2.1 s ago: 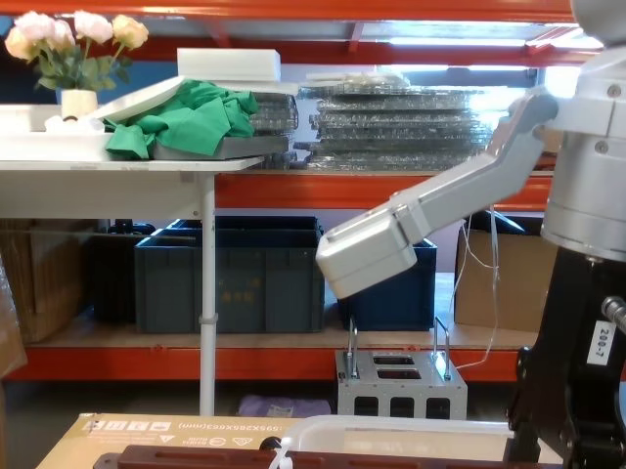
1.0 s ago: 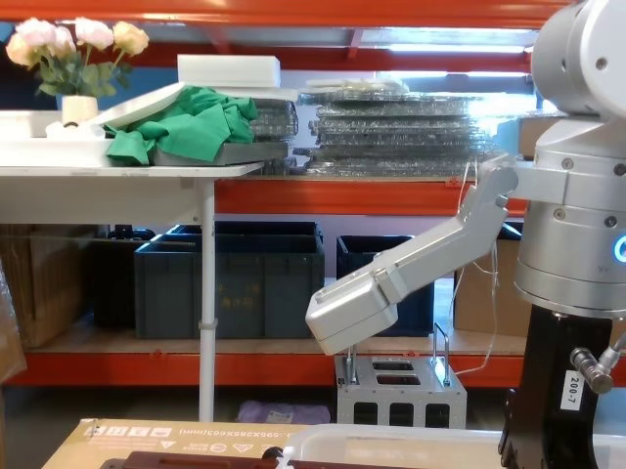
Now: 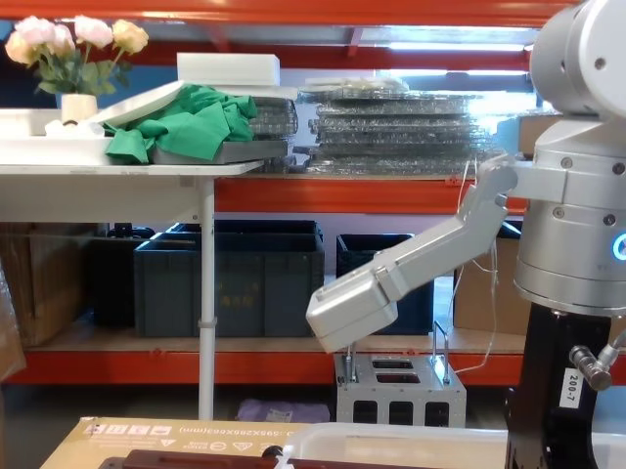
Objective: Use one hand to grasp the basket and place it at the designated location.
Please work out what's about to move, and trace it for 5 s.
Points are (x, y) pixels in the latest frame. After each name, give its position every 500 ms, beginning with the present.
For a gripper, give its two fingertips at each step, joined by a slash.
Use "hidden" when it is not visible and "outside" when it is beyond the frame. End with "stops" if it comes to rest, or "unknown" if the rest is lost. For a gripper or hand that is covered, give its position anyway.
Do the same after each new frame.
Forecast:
clear plastic basket with brown handle: (430, 455) (434, 451) (440, 441) (447, 428) (458, 414) (471, 401) (491, 388) (520, 375) (556, 360) (602, 344) (611, 348)
black robot gripper: (528, 467)/(544, 467) (527, 467)/(541, 467) (527, 466)/(538, 467) (527, 462)/(534, 466) (540, 443)/(545, 448) (561, 414)/(566, 419) (588, 387)/(595, 391) (611, 371)/(618, 376) outside outside outside

